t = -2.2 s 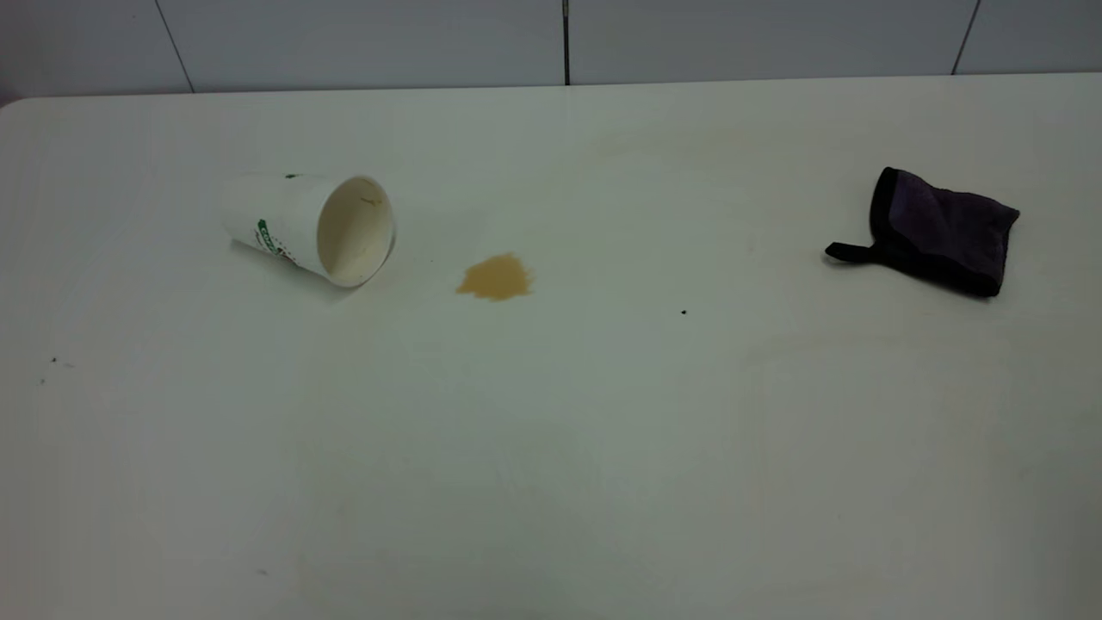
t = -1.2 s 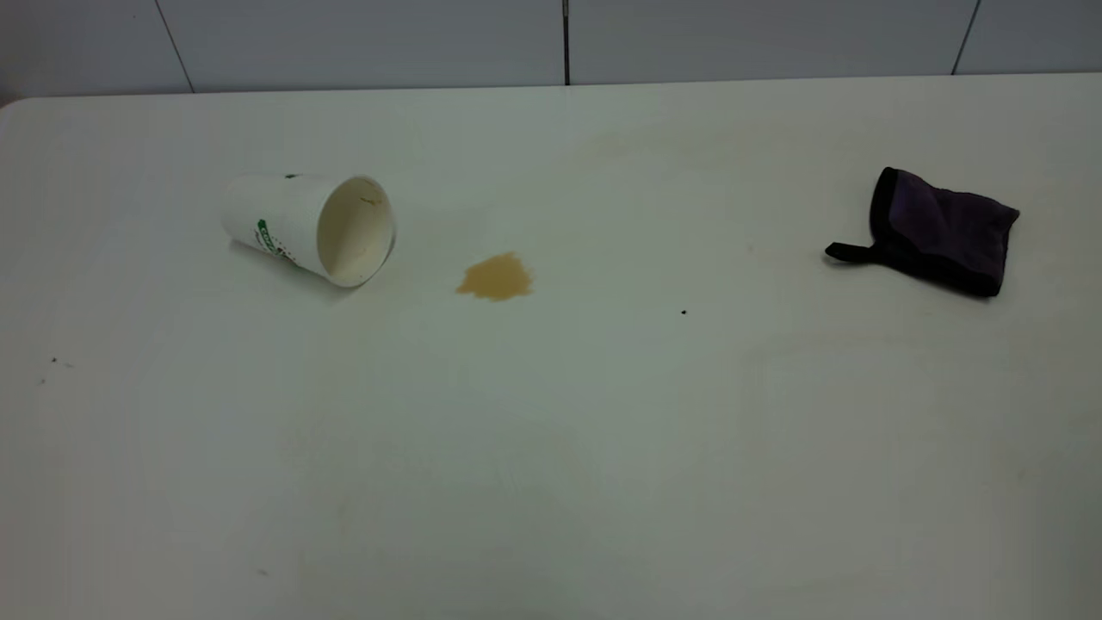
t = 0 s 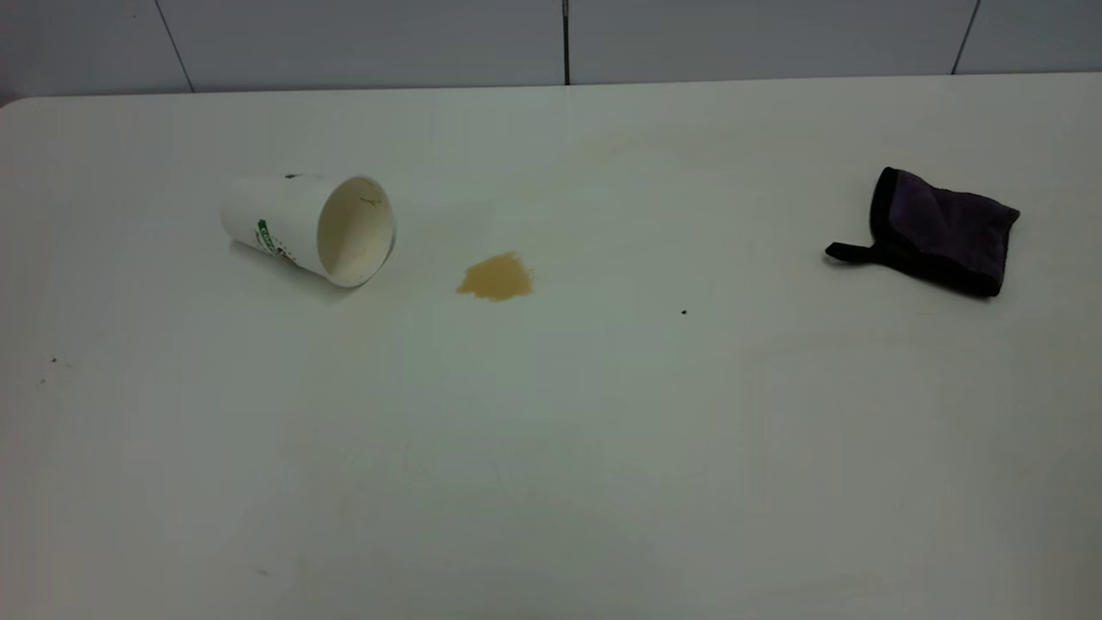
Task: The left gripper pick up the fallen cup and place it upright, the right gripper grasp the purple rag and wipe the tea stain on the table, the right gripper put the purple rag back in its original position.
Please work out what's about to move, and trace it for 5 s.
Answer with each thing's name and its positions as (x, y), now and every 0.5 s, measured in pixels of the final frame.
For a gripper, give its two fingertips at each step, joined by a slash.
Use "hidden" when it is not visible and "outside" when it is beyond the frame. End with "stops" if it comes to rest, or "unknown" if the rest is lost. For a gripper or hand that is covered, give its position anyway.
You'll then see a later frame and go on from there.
white paper cup: (310, 227) (310, 227) (310, 227) (310, 227) (310, 227) (299, 152) (285, 90) (266, 136) (280, 178) (278, 191) (277, 196)
robot's left gripper: outside outside (111, 5)/(194, 77) (267, 130)/(323, 196) (298, 153)/(337, 214) (277, 141)/(277, 141) (234, 35)/(234, 35) (228, 112)/(228, 112) (241, 170)/(242, 170) (211, 168)/(257, 168) outside

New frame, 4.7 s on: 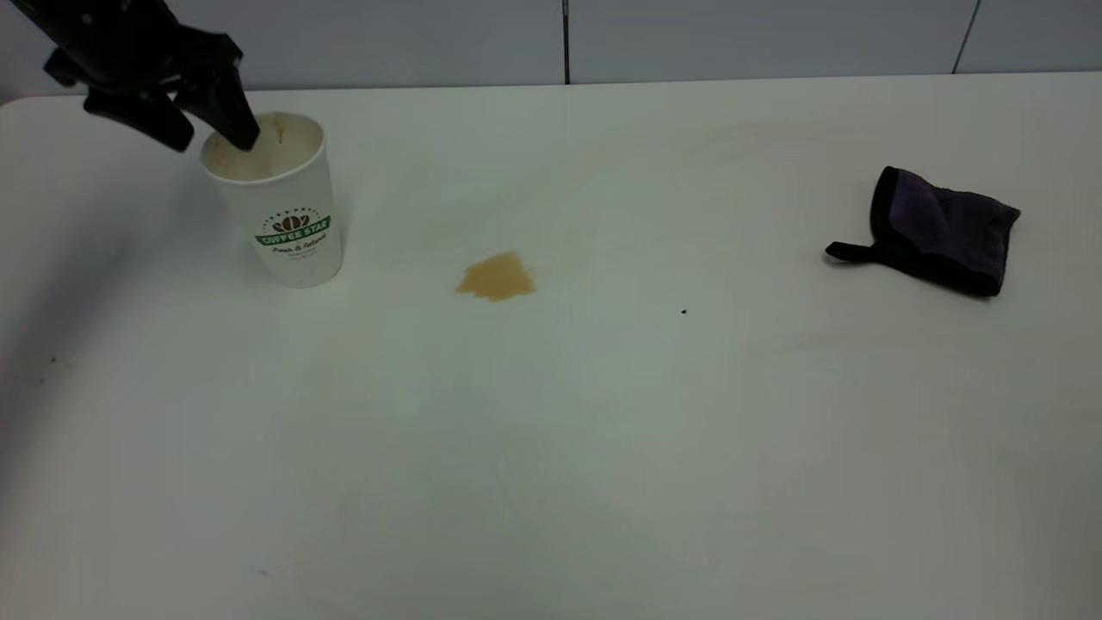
robot's left gripper: (189, 135)/(257, 133) outside outside stops

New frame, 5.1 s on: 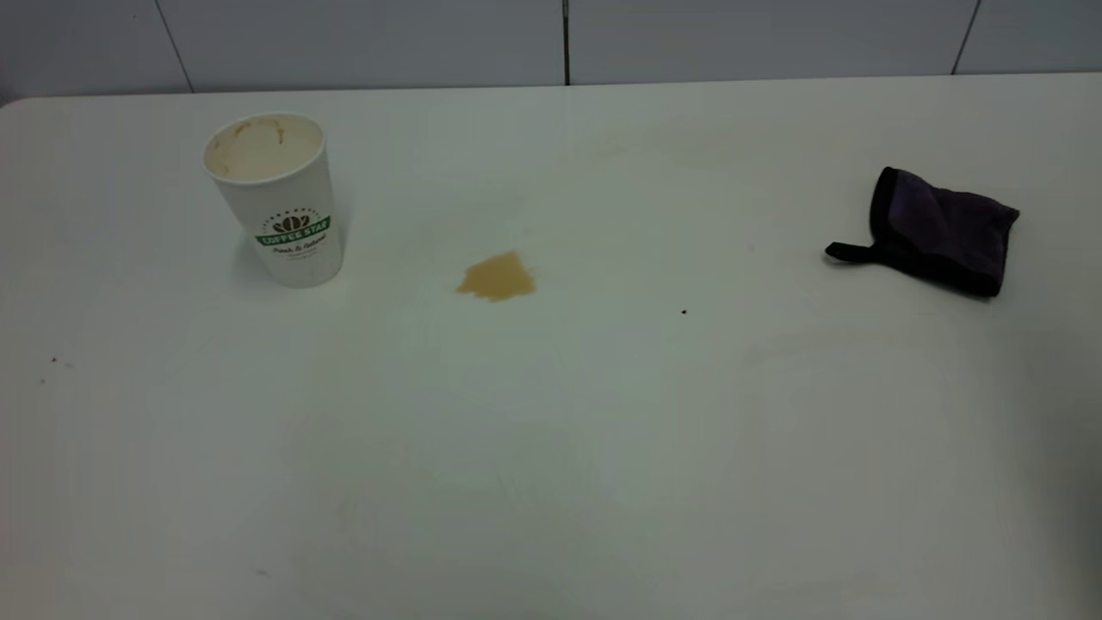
purple rag: (938, 232) (938, 232) (938, 232) (908, 237) (839, 247) (736, 272) (539, 329) (469, 301) (483, 254) (555, 263) (528, 277)
robot's right gripper: outside outside (943, 184)/(1028, 173) (885, 200)/(955, 187) (868, 222)/(910, 217) (699, 253)/(706, 252) (462, 327)/(470, 324) (430, 293)/(438, 291) (464, 237)/(472, 236) (561, 246)/(569, 247) (452, 279)/(461, 278)

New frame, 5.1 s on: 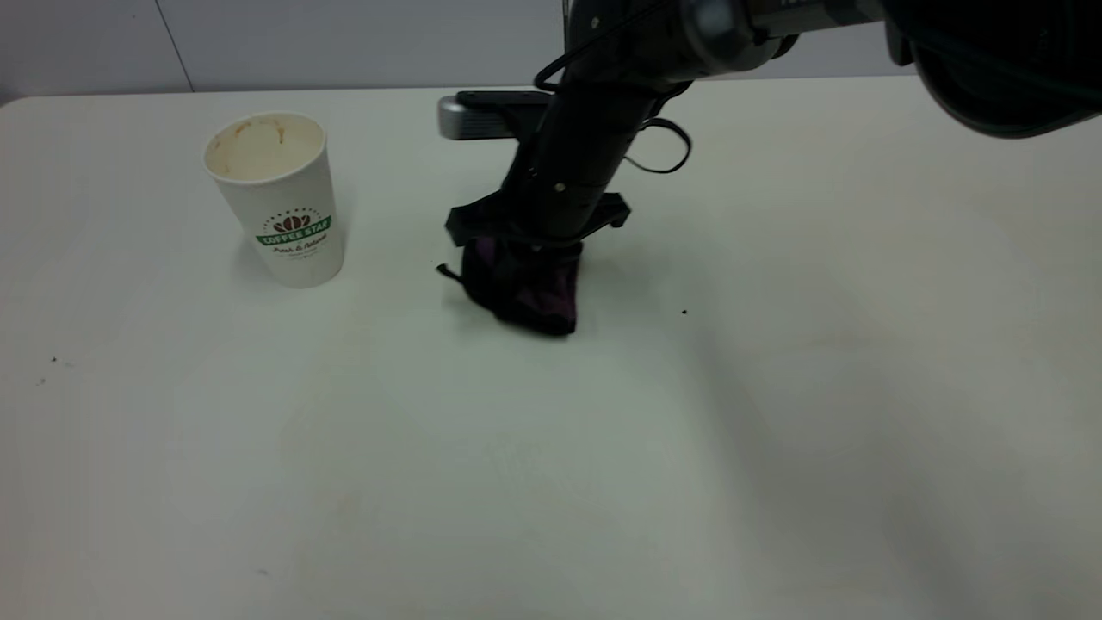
purple rag: (520, 279) (770, 222) (862, 215) (900, 222) stops
robot's right gripper: (483, 268)/(493, 267) (739, 210)/(748, 211) (865, 197)/(923, 199) outside outside outside stops

